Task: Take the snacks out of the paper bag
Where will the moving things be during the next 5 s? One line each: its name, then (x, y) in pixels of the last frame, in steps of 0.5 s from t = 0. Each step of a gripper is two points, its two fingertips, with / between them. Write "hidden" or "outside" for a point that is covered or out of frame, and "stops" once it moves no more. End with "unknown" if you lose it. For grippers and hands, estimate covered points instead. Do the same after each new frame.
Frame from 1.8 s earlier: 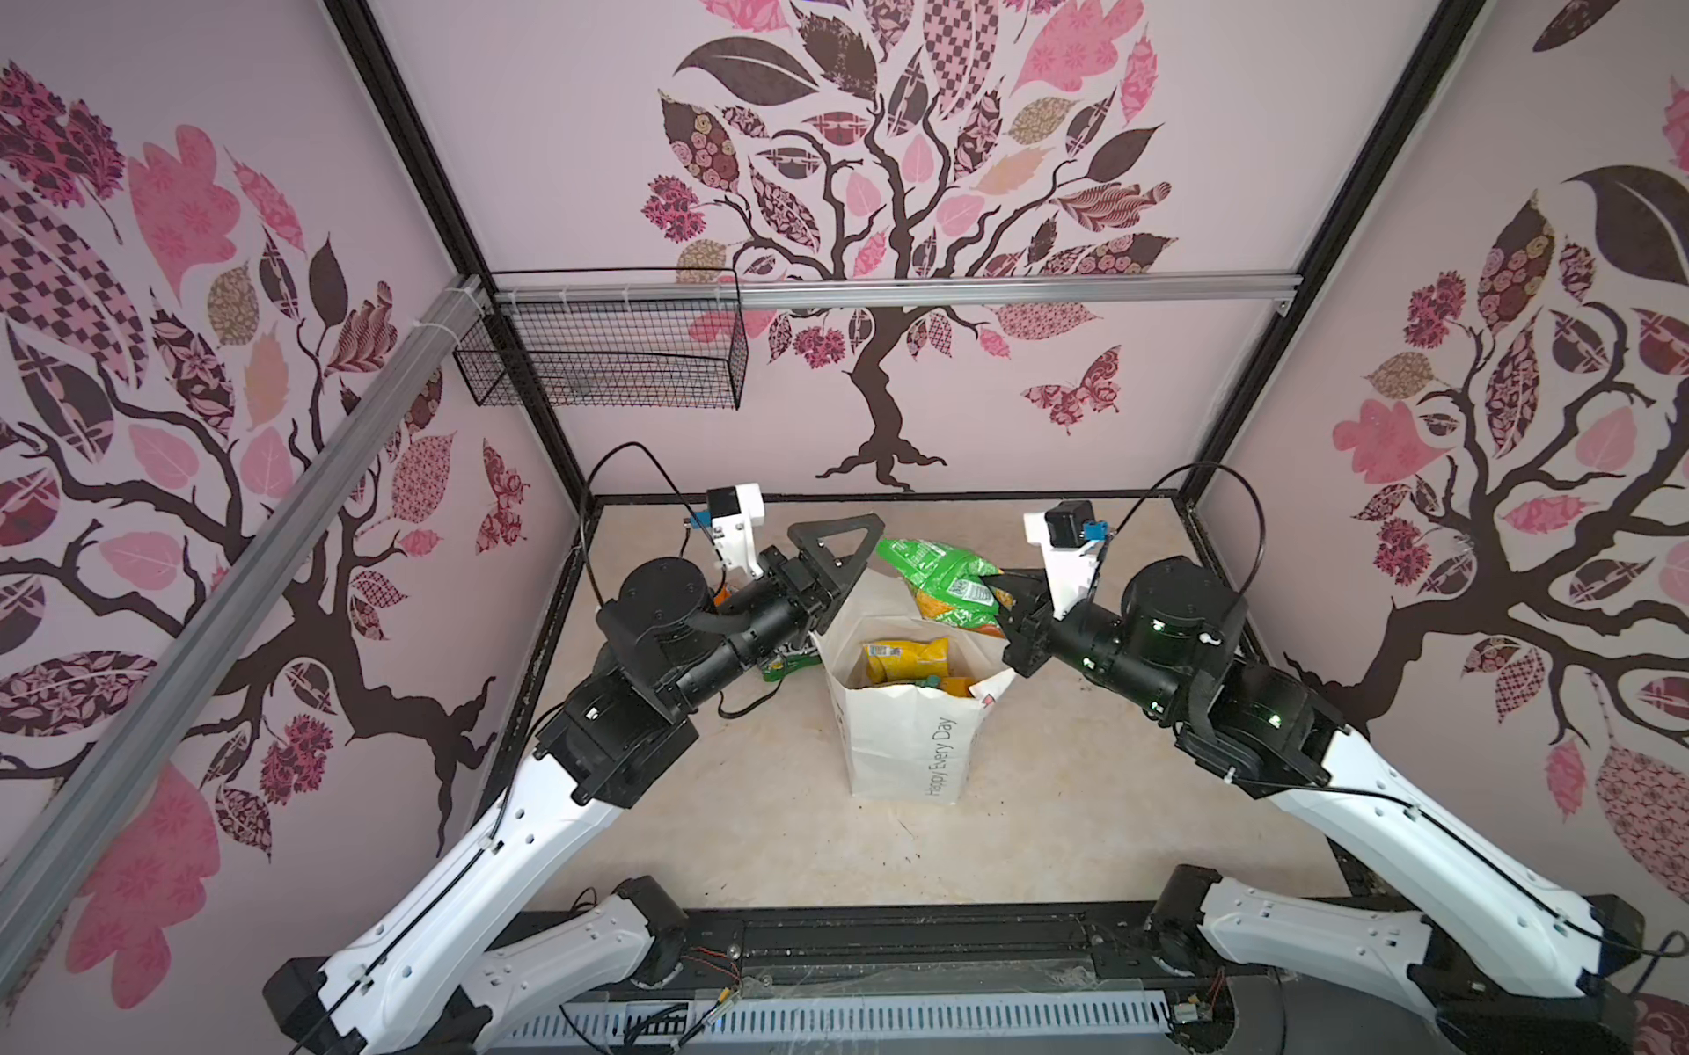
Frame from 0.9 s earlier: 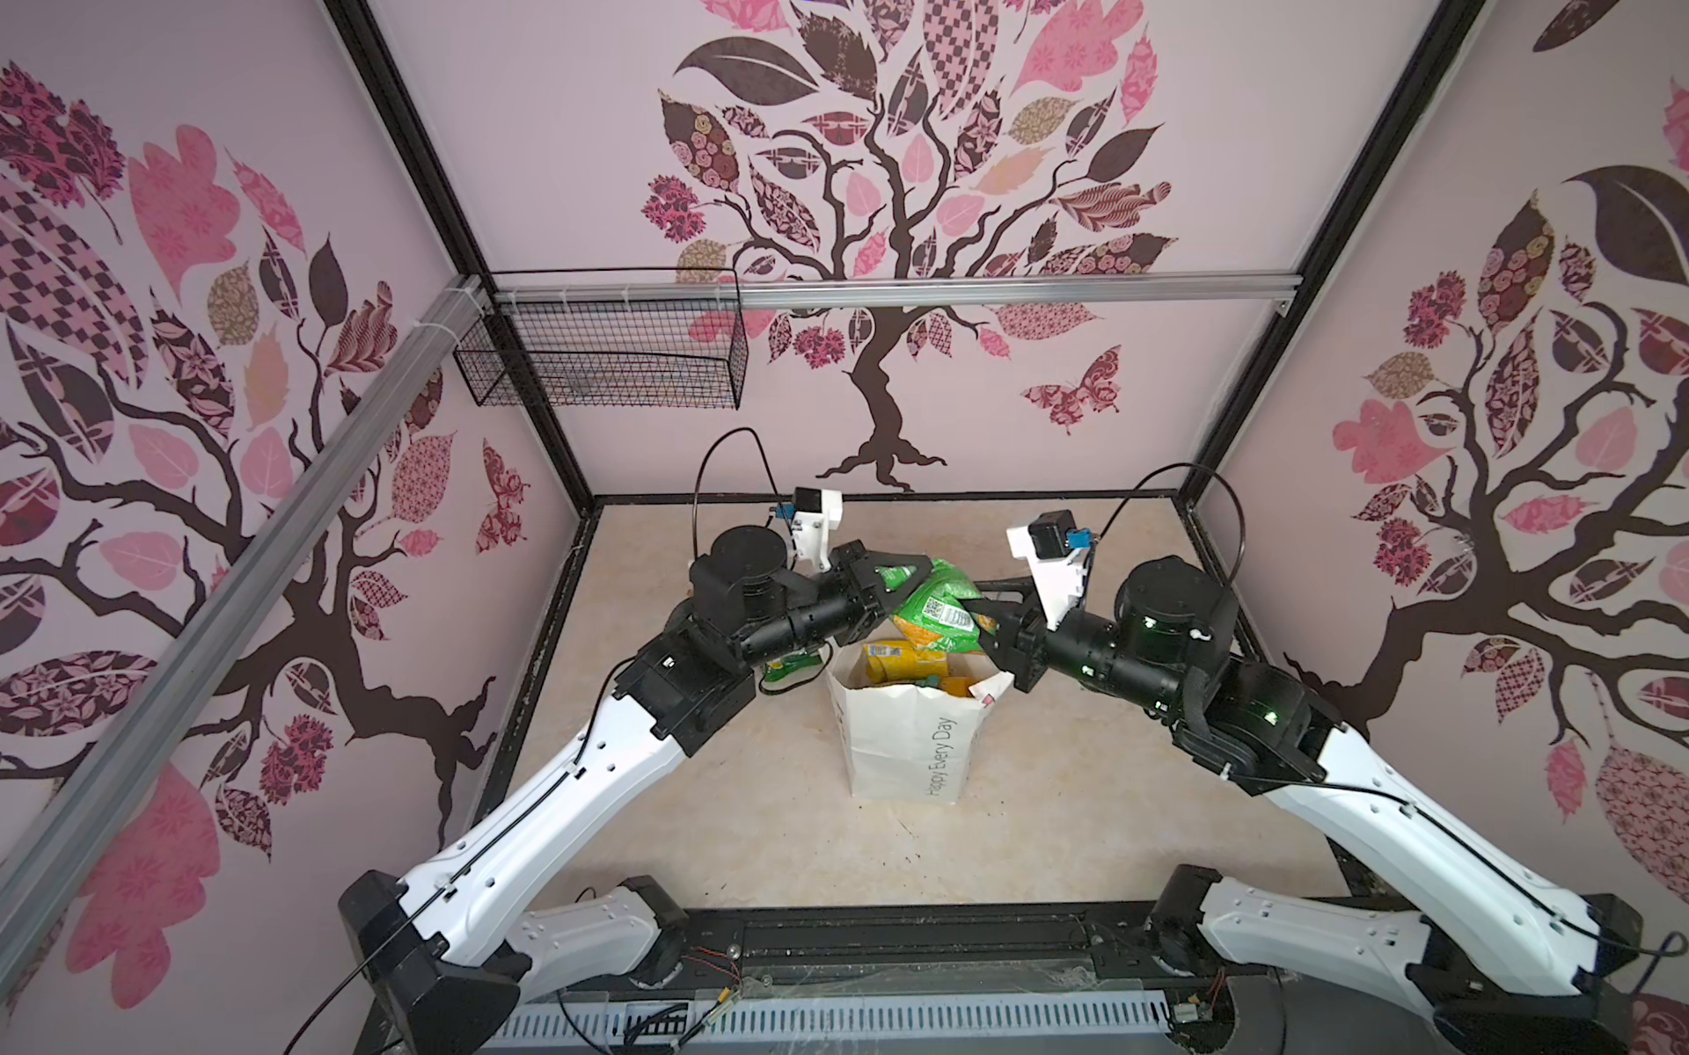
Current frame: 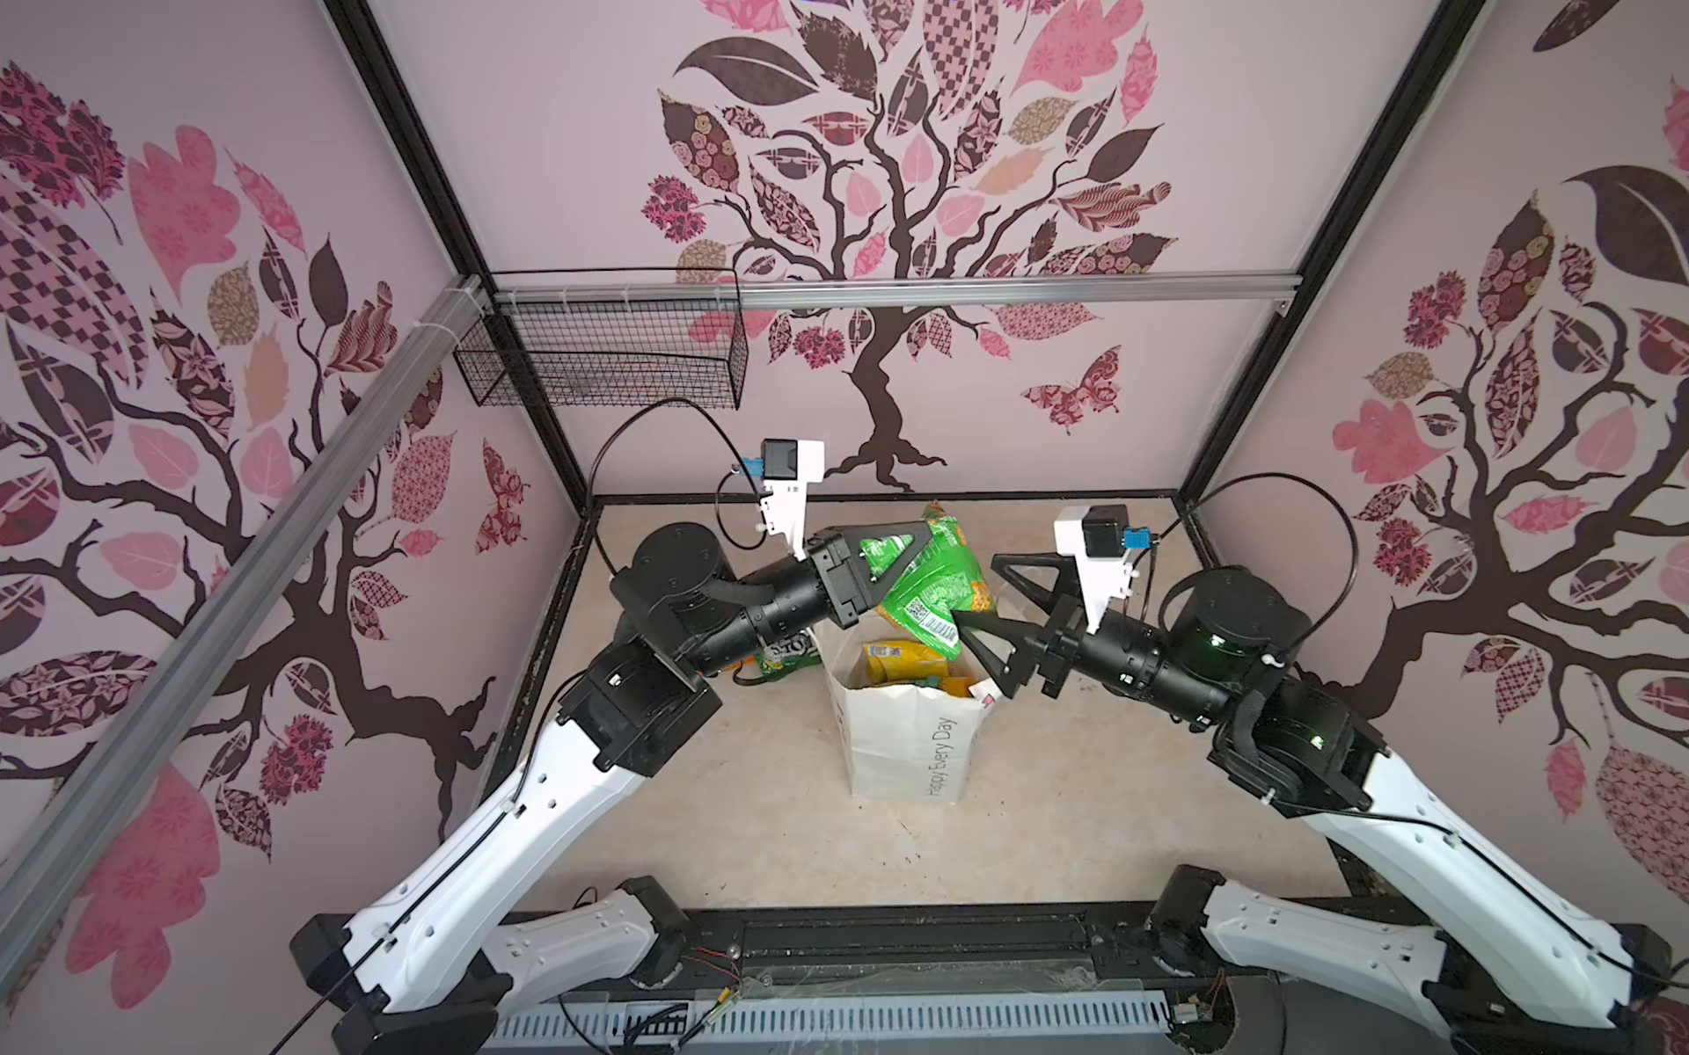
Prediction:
green snack packet: (929, 580) (831, 554) (702, 591) (688, 645) (698, 678) (718, 701) (725, 711) (726, 725) stops
robot's left gripper: (923, 530)/(925, 530) (819, 509)/(822, 510) (684, 559)/(687, 559) (675, 622)/(679, 621) (679, 648)/(682, 647) (706, 673)/(709, 671) (695, 692)/(704, 679) (677, 736)/(704, 690) (657, 731)/(677, 677) (685, 595)/(724, 561) (785, 571)/(843, 615)
robot's right gripper: (948, 618)/(990, 563) (961, 615)/(1002, 559) (950, 623)/(995, 572) (940, 630)/(986, 582) (938, 636)/(985, 589) (936, 639)/(983, 592) (935, 642)/(980, 594) (934, 643)/(979, 597) (933, 636)/(977, 592) (906, 620)/(951, 585) (867, 622)/(923, 599)

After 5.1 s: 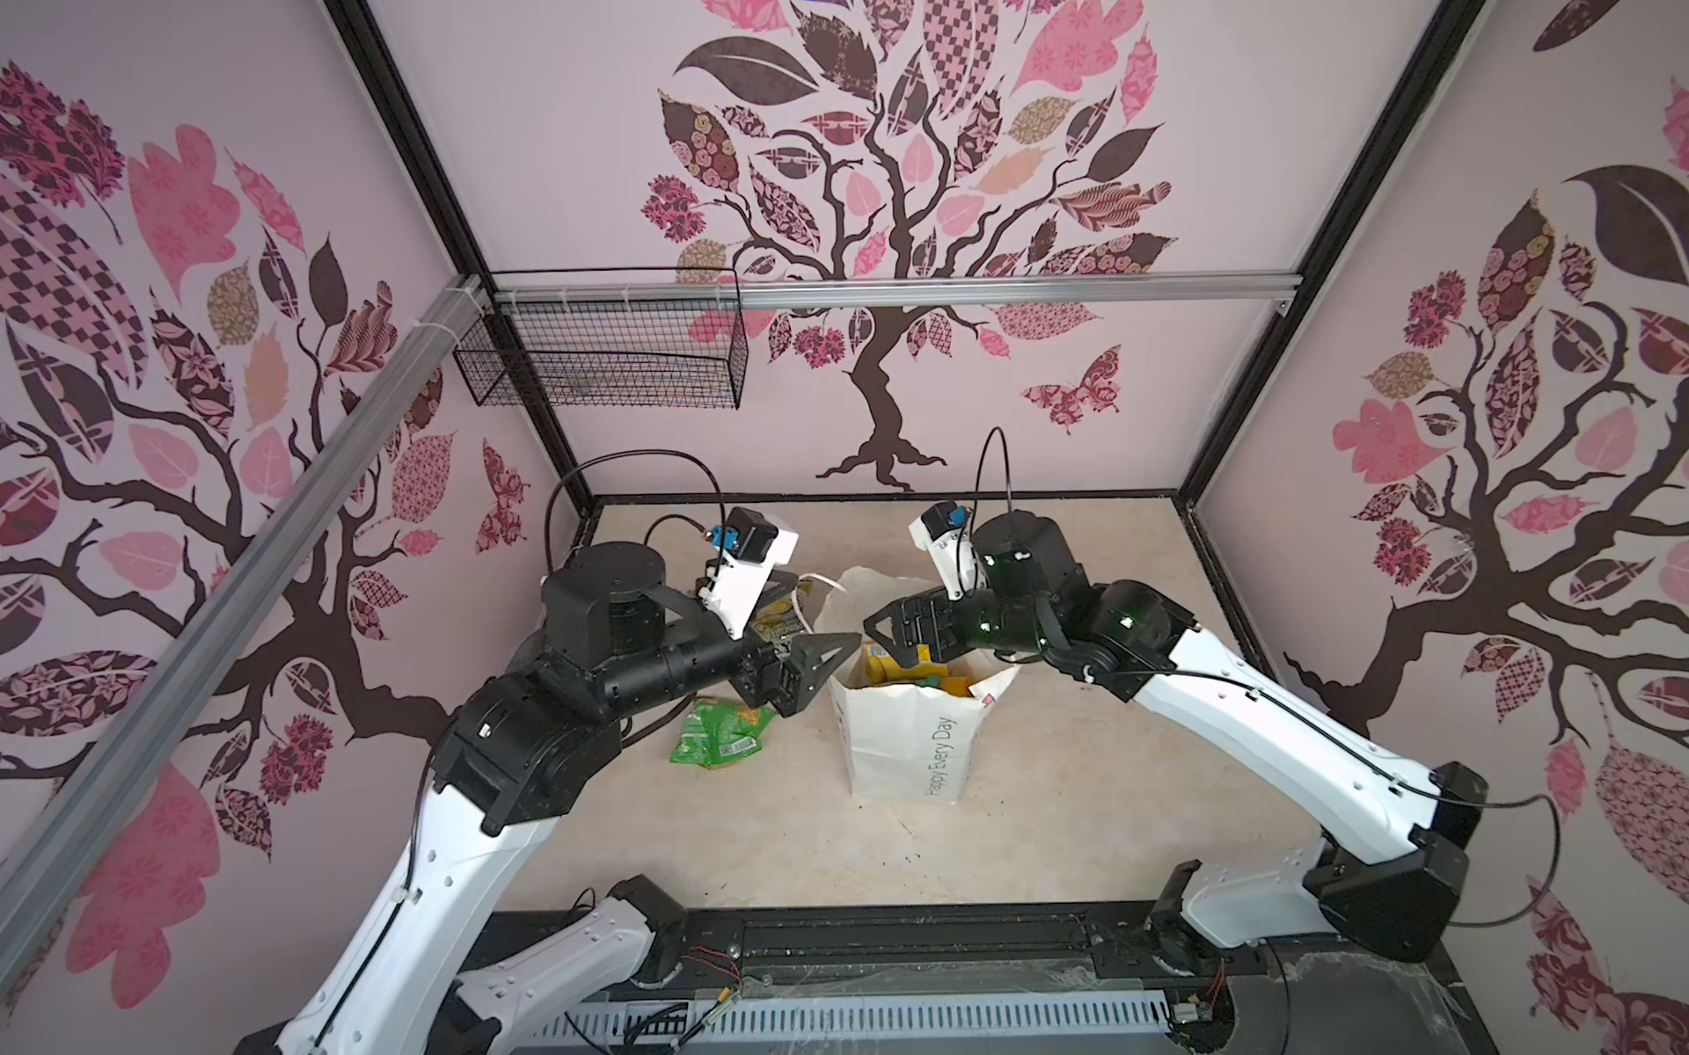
teal snack packet: hidden hidden hidden hidden hidden hidden (887, 694) (888, 682) (889, 670) (898, 650) (908, 629)
robot's right gripper: (865, 627)/(923, 605) (861, 662)/(919, 636) (859, 691)/(914, 662) (868, 720)/(922, 691) (869, 719)/(911, 695) (883, 704)/(893, 699) (892, 694)/(900, 690) (895, 686)/(901, 683) (898, 663)/(904, 661) (909, 645)/(915, 642) (923, 624)/(929, 622)

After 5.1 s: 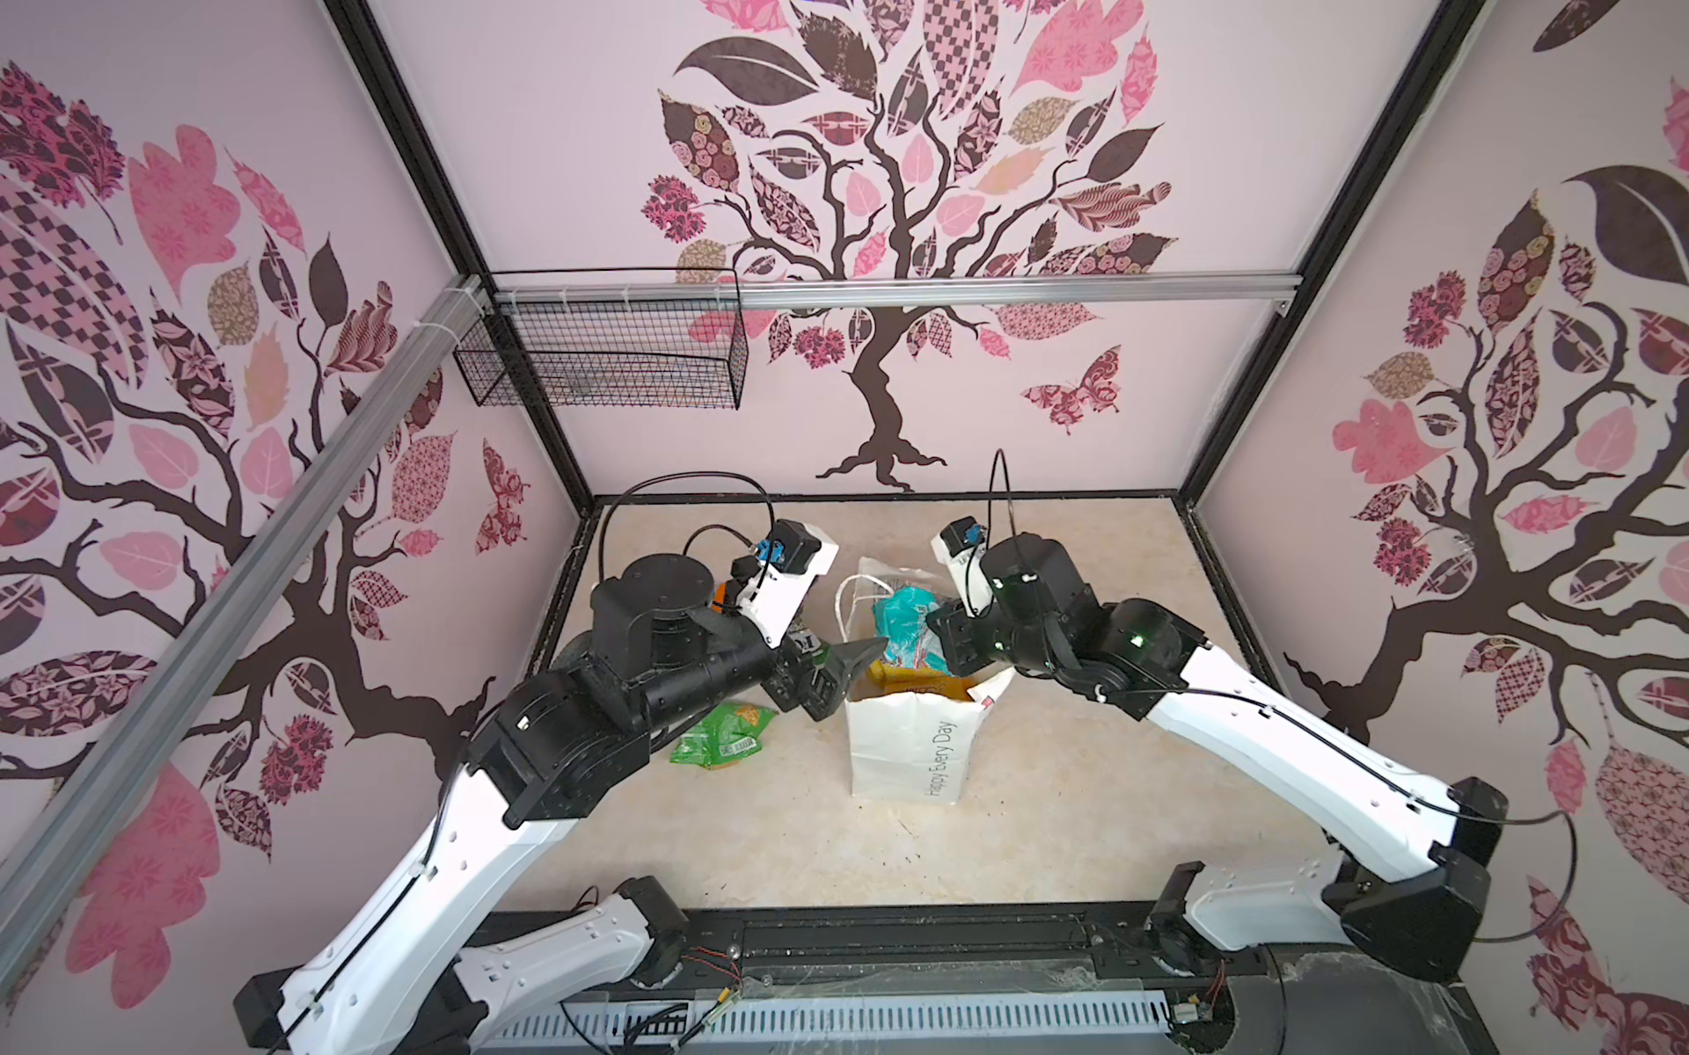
teal snack packet: (911, 625) (958, 570) (940, 575) (926, 578) (913, 580) (818, 587) (717, 605) (727, 628) (765, 651) (786, 673) (784, 702)
robot's left gripper: (819, 576)/(883, 641) (824, 552)/(891, 582) (897, 567)/(945, 568) (920, 565)/(933, 566) (907, 563)/(918, 569) (818, 569)/(833, 581) (699, 605)/(717, 605) (687, 607)/(705, 602) (758, 642)/(772, 636) (783, 660)/(796, 654) (776, 681)/(797, 670)
robot's right gripper: (929, 619)/(935, 616) (971, 567)/(977, 564) (952, 577)/(957, 573) (938, 584)/(948, 574) (934, 606)/(969, 555) (955, 612)/(997, 562) (948, 605)/(1000, 561) (946, 605)/(1000, 563) (948, 605)/(1003, 565) stops

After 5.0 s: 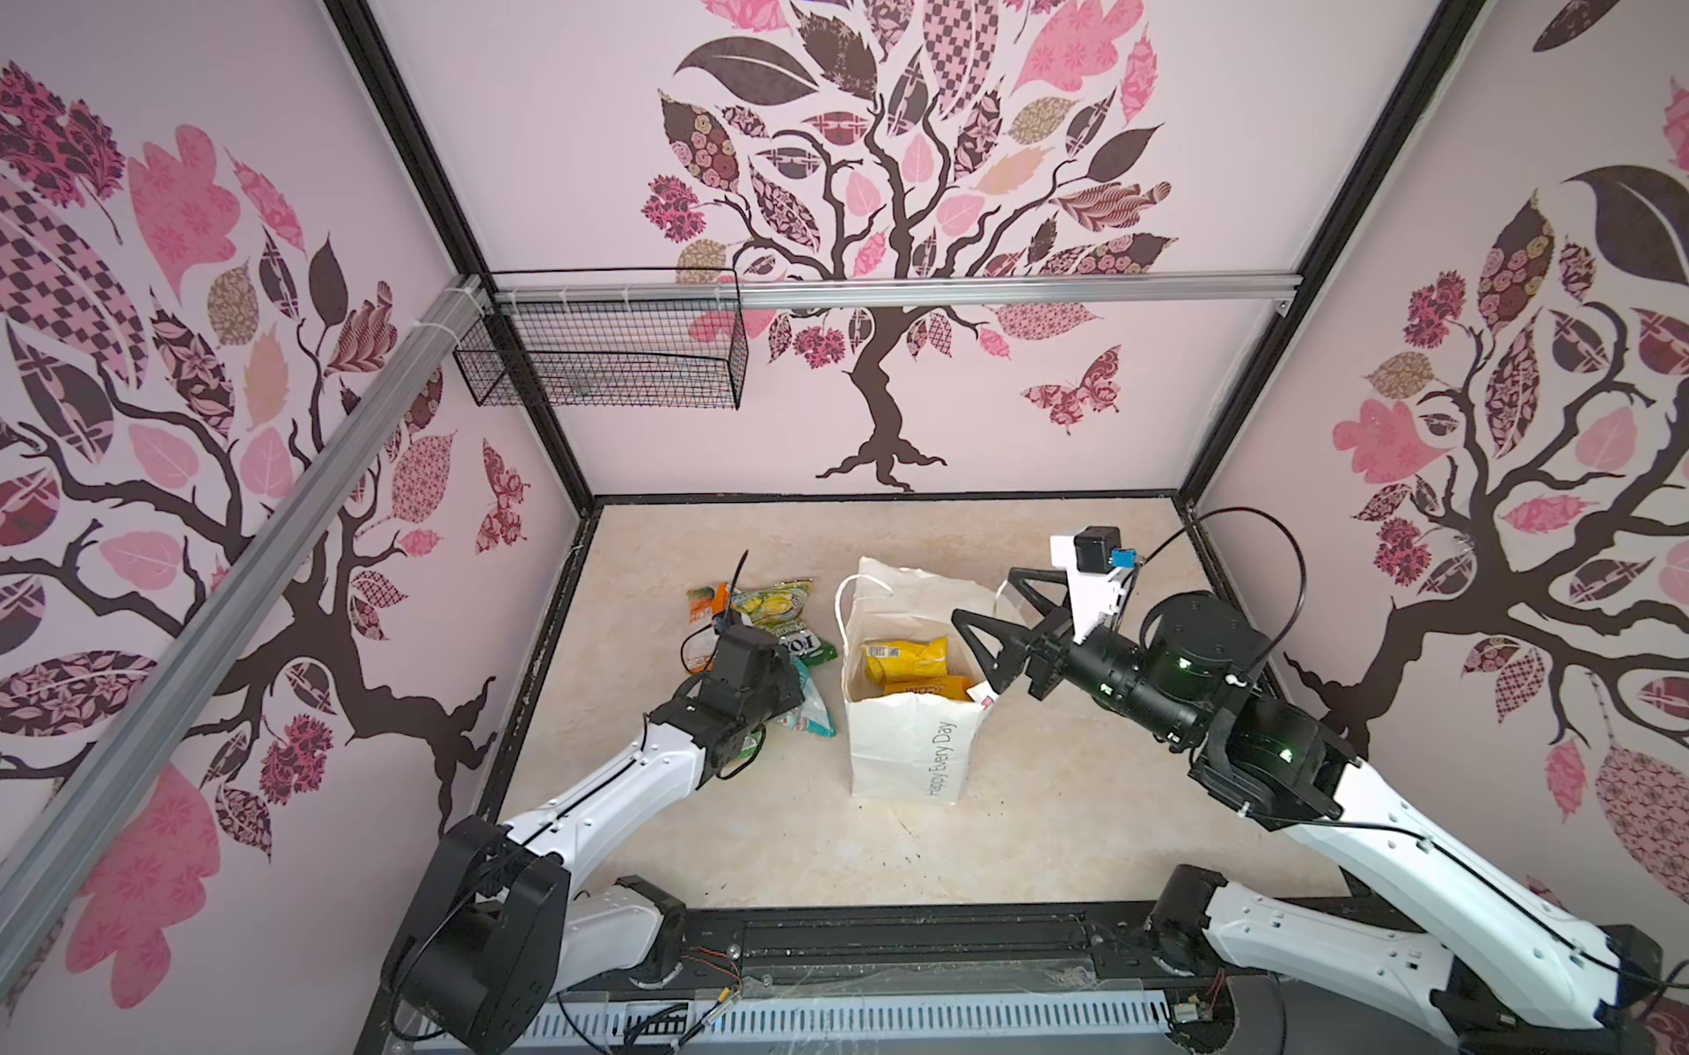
robot's left gripper: (776, 681)/(797, 670) (728, 680)/(771, 659) (735, 586)/(789, 583) (813, 582)/(861, 618) (813, 589)/(863, 627) (803, 589)/(860, 635) stops
robot's right gripper: (954, 614)/(1008, 575) (953, 614)/(1007, 575) (936, 608)/(987, 569) (886, 613)/(936, 588) (889, 642)/(935, 621) (870, 673)/(915, 650) (860, 700)/(909, 674) (856, 725)/(907, 697) (848, 729)/(895, 702) (864, 721)/(886, 710) (877, 717)/(883, 713)

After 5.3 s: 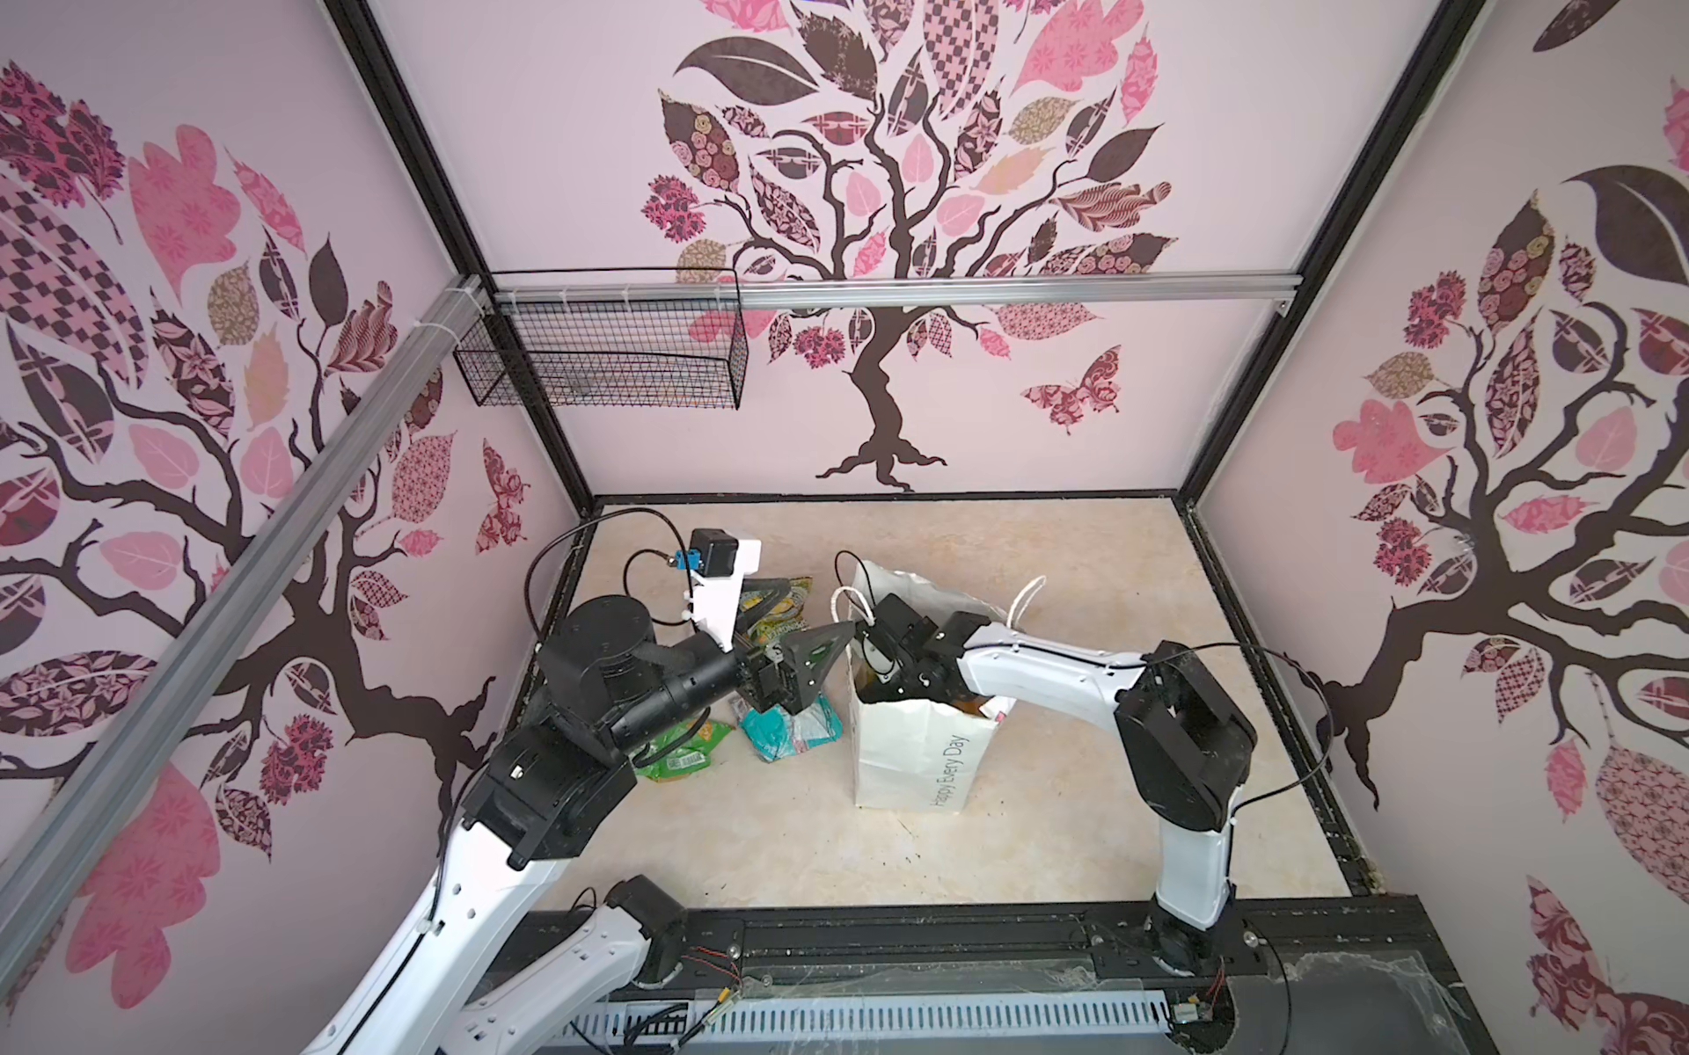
robot's left gripper: (791, 586)/(852, 629) (793, 585)/(854, 627) (792, 589)/(853, 630) (791, 589)/(852, 630) (787, 591)/(849, 629) (796, 596)/(858, 628) (803, 612)/(858, 626) (788, 622)/(838, 626) (786, 616)/(840, 622) (792, 606)/(847, 620) (822, 615)/(874, 633)
robot's right gripper: (868, 722)/(900, 706) (869, 712)/(916, 685) (883, 704)/(898, 695) (891, 697)/(895, 694) (905, 696)/(907, 694) (909, 686)/(911, 685) (904, 689)/(906, 688) (910, 666)/(912, 665) (918, 638)/(920, 637) (907, 625)/(936, 614) (893, 656)/(937, 638)

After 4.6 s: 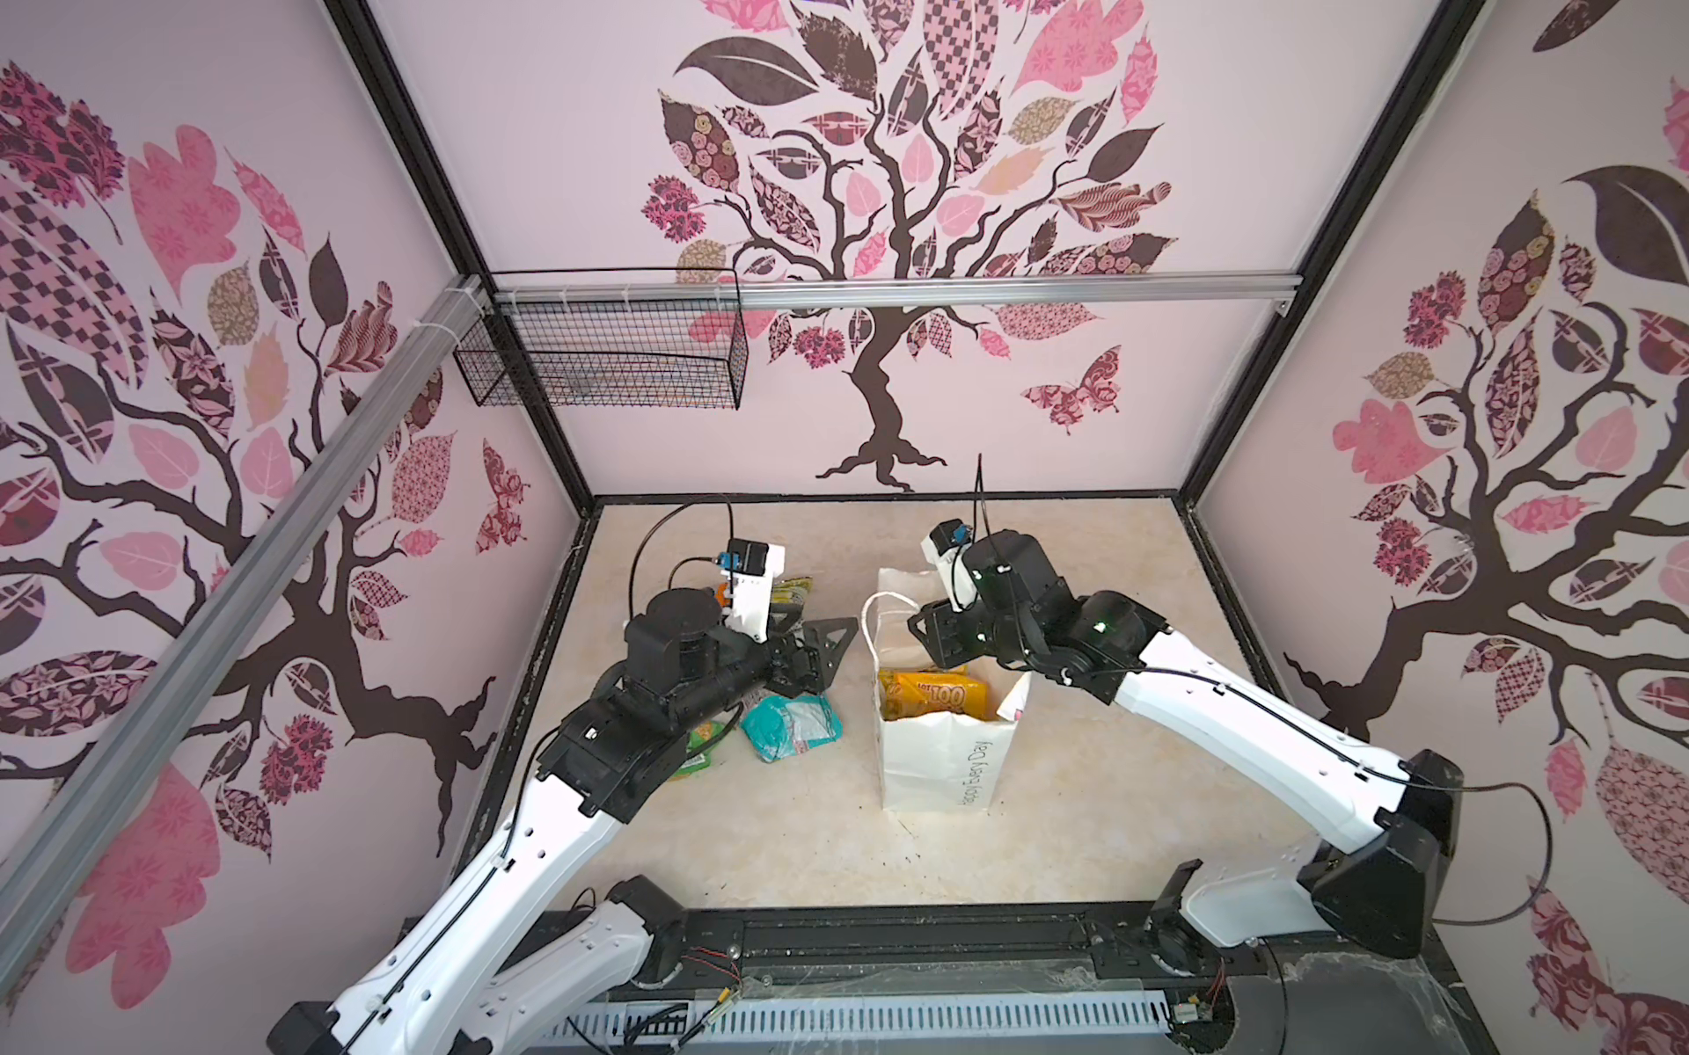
large yellow-orange snack packet: (940, 704) (940, 704) (942, 709) (944, 709) (945, 707) (943, 698) (940, 679) (950, 645) (961, 609) (960, 588) (958, 588)
robot's left gripper: (802, 610)/(856, 625) (822, 615)/(874, 633) (821, 614)/(873, 633) (819, 613)/(872, 632) (816, 614)/(870, 633) (815, 615)/(869, 634) (813, 620)/(867, 639) (803, 617)/(858, 639) (833, 601)/(881, 622) (917, 627)/(968, 638) (936, 600)/(988, 604)
robot's right gripper: (910, 623)/(932, 615) (891, 670)/(936, 651) (886, 712)/(936, 687) (900, 704)/(910, 699) (914, 700)/(920, 698) (916, 681)/(921, 678) (920, 650)/(926, 648) (930, 604)/(936, 602) (956, 544)/(962, 542) stops

